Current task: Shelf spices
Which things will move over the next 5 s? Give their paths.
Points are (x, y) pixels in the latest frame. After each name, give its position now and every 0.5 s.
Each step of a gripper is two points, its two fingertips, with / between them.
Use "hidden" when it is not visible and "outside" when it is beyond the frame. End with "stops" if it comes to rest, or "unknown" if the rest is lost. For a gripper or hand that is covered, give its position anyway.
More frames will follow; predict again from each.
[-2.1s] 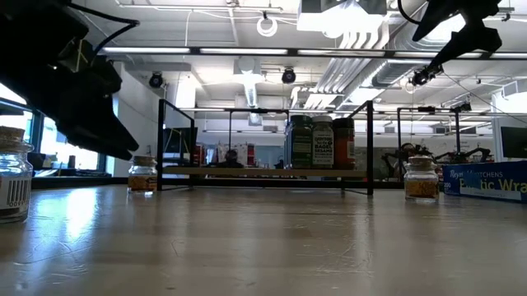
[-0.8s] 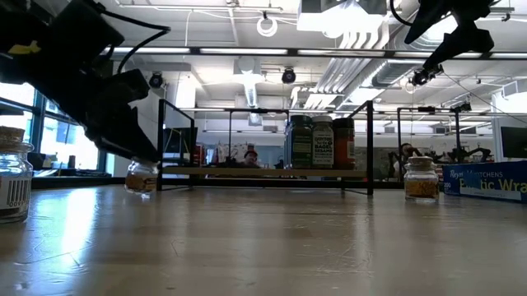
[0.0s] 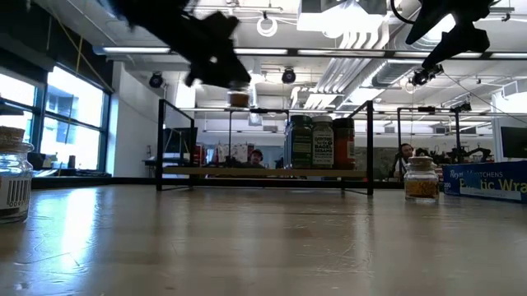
small glass jar of orange-brown spice: (239, 95) (267, 153) (265, 157) (267, 157) (269, 157) (272, 157) stops
robot's left gripper: (242, 87)/(249, 82) (270, 142)/(277, 138) (268, 148)/(277, 145) (268, 142)/(279, 139) (258, 146)/(263, 145) (265, 161)/(266, 161) (269, 160)/(269, 160) (269, 150)/(270, 150) (212, 65)/(212, 65) (76, 55)/(71, 38) (10, 101)/outside
robot's right gripper: (408, 46)/(423, 67) (407, 44)/(423, 67) (408, 42)/(426, 67) (408, 42)/(426, 67) (405, 44)/(424, 67) (405, 44)/(425, 67) (405, 43)/(425, 67) (406, 42)/(426, 67) (398, 39)/(413, 61) (398, 40)/(408, 58) (401, 43)/(410, 59)

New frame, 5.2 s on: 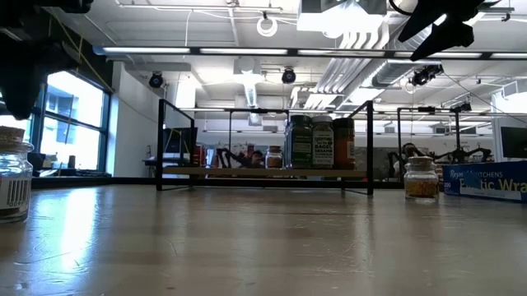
small glass jar of dark red spice: (7, 174) (7, 174) (7, 174) (2, 175) (87, 150) (195, 119) (261, 130) (271, 146) (272, 153) stops
robot's left gripper: (25, 118)/outside (40, 138)/outside (52, 141)/outside (35, 167)/outside (60, 152)/(5, 137) (206, 123)/(206, 118) (265, 124)/(272, 121) (275, 140)/(282, 138) (275, 148)/(281, 147) stops

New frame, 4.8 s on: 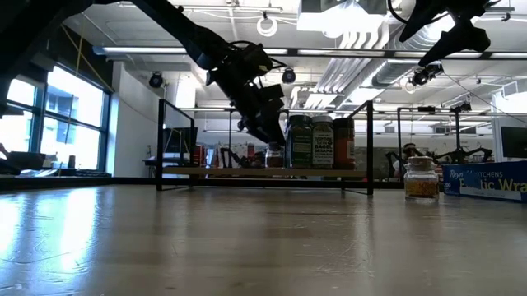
small glass jar of yellow spice: (421, 178) (421, 178) (421, 178) (421, 178) (341, 177) (240, 176) (198, 175) (197, 175) (197, 175) (207, 172) (251, 136)
robot's left gripper: (277, 145)/(284, 144) (271, 129)/(280, 128) (258, 64)/(267, 52) (224, 41)/(233, 24) (220, 37)/(227, 19) (193, 39)/(198, 18) (163, 79)/(162, 70) (201, 149)/(195, 146) (203, 168)/(196, 168) (211, 162)/(207, 163) (255, 109)/(259, 107)
robot's right gripper: (401, 43)/(419, 65) (401, 43)/(419, 65) (441, 60)/(429, 85) (440, 168)/(425, 172) (378, 186)/(376, 187) (257, 179)/(259, 180) (310, 69)/(311, 72) (374, 22)/(376, 26) (375, 25)/(378, 29) stops

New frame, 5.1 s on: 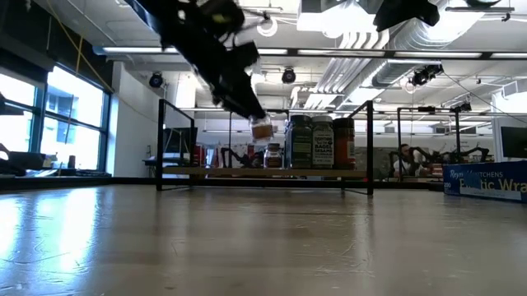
small glass jar of yellow spice: (261, 127) (269, 147) (272, 155) stops
robot's left gripper: (259, 117)/(263, 115) (270, 144)/(276, 145) (272, 139)/(278, 141) (270, 121)/(271, 118) (272, 156)/(272, 156) (273, 151)/(273, 151) (268, 102)/(268, 102) outside (506, 151)/outside outside outside
robot's right gripper: (374, 27)/(377, 31) (374, 26)/(377, 31) (374, 26)/(377, 31) (374, 27)/(377, 31) (374, 26)/(377, 31) (374, 26)/(377, 31) (374, 25)/(377, 30) (410, 32)/(408, 37) (445, 15)/(441, 20) (453, 15)/(450, 20) (454, 15)/(450, 20)

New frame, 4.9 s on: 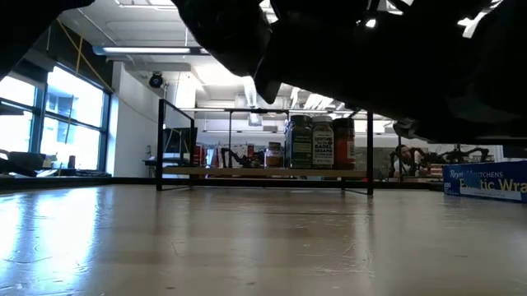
small glass jar of pinkish-brown spice: hidden hidden hidden hidden (282, 88) (265, 114) (267, 139) (269, 154) stops
robot's left gripper: outside outside outside outside (302, 76)/(314, 75) (269, 109)/(275, 105) (277, 135)/(282, 134) (276, 148)/(282, 148) (279, 136)/(285, 136) (253, 116)/(258, 112) (257, 152)/(257, 152)
robot's right gripper: (454, 15)/(450, 20) (453, 16)/(449, 21) (452, 16)/(450, 21) (452, 15)/(449, 21) (432, 1)/(430, 7) (411, 7)/(412, 12) (393, 18)/(395, 23) (386, 17)/(388, 22) stops

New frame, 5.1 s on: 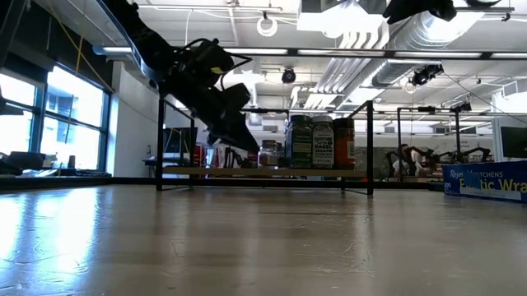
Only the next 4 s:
robot's left gripper: (258, 151)/(259, 151) (263, 159)/(263, 159) (260, 154)/(260, 154) (264, 151)/(264, 151) (262, 149)/(262, 149) (259, 135)/(259, 135) (214, 2)/(214, 2) outside outside
robot's right gripper: (385, 19)/(388, 23) (384, 19)/(387, 23) (383, 18)/(386, 22) (383, 18)/(386, 22) (383, 17)/(386, 22) (385, 14)/(388, 19) outside (435, 23)/(433, 27) (412, 56)/(411, 59)

